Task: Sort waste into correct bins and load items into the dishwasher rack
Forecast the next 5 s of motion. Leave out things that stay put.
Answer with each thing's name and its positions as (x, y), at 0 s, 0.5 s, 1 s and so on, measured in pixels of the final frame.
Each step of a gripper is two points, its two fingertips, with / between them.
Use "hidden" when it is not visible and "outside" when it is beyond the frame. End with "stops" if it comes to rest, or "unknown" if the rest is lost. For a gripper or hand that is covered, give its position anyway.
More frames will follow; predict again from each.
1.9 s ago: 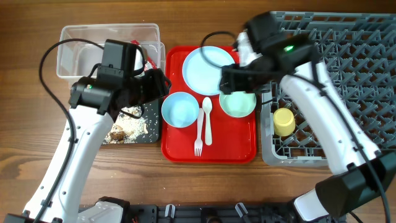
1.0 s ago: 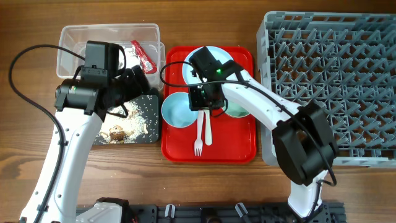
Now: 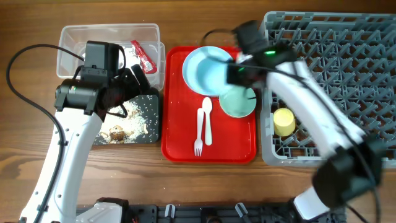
light blue bowl: (213, 75) hidden (313, 42) (310, 46) (293, 53) (287, 59) (286, 60) (285, 60) stops
pale green bowl: (238, 100) (238, 100) (238, 100) (238, 100) (238, 100) (238, 100) (238, 100) (238, 100) (232, 103) (223, 108) (213, 114)
white plastic spoon: (208, 121) (208, 121) (208, 121) (208, 121) (208, 121) (208, 121) (208, 121) (208, 121) (206, 121) (202, 121) (198, 121)
robot's right gripper: (239, 75)/(239, 75) (327, 34)/(327, 34) (320, 34)/(320, 34) (314, 39)/(314, 39) (289, 51)/(302, 38) (271, 47)/(292, 28) (226, 80)/(257, 68) (228, 115)/(246, 125) (232, 112)/(244, 122) (238, 119)/(239, 120) (232, 117)/(232, 117)

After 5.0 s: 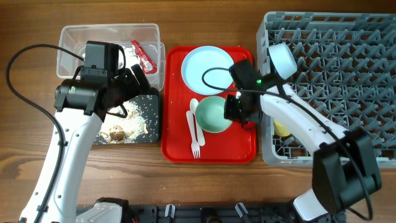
pale green bowl: (213, 114) (265, 63) (343, 50) (336, 14) (328, 23) hidden hidden hidden hidden (299, 51) (299, 51)
robot's right gripper: (232, 117)/(232, 117) (300, 67)/(300, 68) (353, 61)/(353, 61) (344, 15)/(344, 15) (334, 26)/(334, 26) (317, 37)/(331, 32) (292, 34)/(319, 24) (251, 44)/(281, 35) (220, 71)/(241, 75) (225, 86)/(236, 89) (230, 86)/(230, 86)

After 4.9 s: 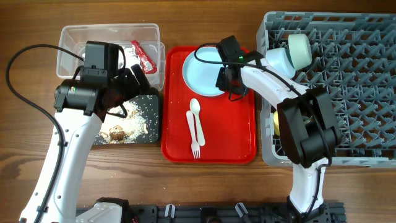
light blue plate: (209, 71) (211, 71) (249, 62) (296, 50) (328, 42) (329, 43) (332, 44) (332, 42) (334, 39) stops
white plastic spoon: (198, 121) (198, 128) stops
robot's right gripper: (228, 87)/(232, 88) (234, 84)/(234, 84) (360, 11)/(360, 11) (395, 14)/outside (366, 27)/(366, 27) (378, 18)/(379, 18) (365, 24)/(366, 24) (341, 29)/(379, 16) (295, 28)/(335, 22) (201, 105)/(222, 99) (194, 131)/(210, 123)

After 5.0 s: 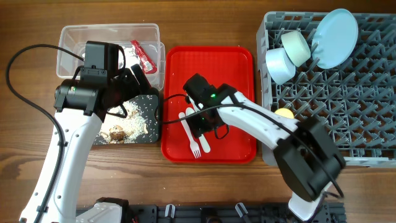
white plastic spoon: (198, 129) (199, 129) (212, 121) (260, 100) (309, 89) (304, 105) (308, 107) hidden hidden hidden (311, 108)
robot's right gripper: (194, 131)/(210, 123) (196, 125)/(203, 122) (208, 124)/(209, 124) (265, 80)/(267, 80) (329, 74)/(330, 75) (322, 75)/(330, 89) (295, 75)/(314, 83) (250, 103)/(269, 102) (229, 115)/(248, 111) (214, 126)/(233, 121) (194, 135)/(213, 128)

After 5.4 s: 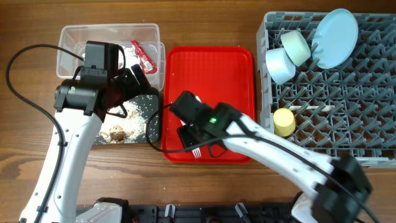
white plastic fork: (190, 135) (190, 135) (192, 134) (202, 137) (224, 112) (291, 84) (309, 92) hidden hidden hidden hidden
robot's right gripper: (185, 139)/(202, 132) (188, 145)/(203, 136) (192, 143)/(205, 135) (203, 142)/(204, 142) (217, 124)/(218, 124) (295, 76)/(296, 76) (304, 75)/(320, 95) (279, 64)/(301, 77) (219, 100)/(251, 94) (219, 96)/(252, 89) (222, 58)/(258, 46)

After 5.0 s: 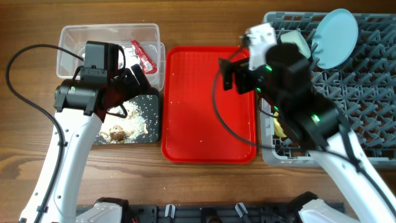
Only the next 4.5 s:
robot's left gripper: (114, 95)/(143, 79) (114, 95)/(143, 79) (114, 95)/(143, 79) (114, 95)/(143, 79) (114, 95)/(143, 79) (114, 95)/(143, 79) (114, 95)/(143, 79) (114, 95)/(143, 79) (114, 95)/(143, 80) (106, 65)/(140, 59)
robot's right gripper: (222, 58)/(258, 46) (251, 99)/(285, 85) (251, 125)/(281, 110) (251, 128)/(282, 113) (253, 126)/(284, 112) stops

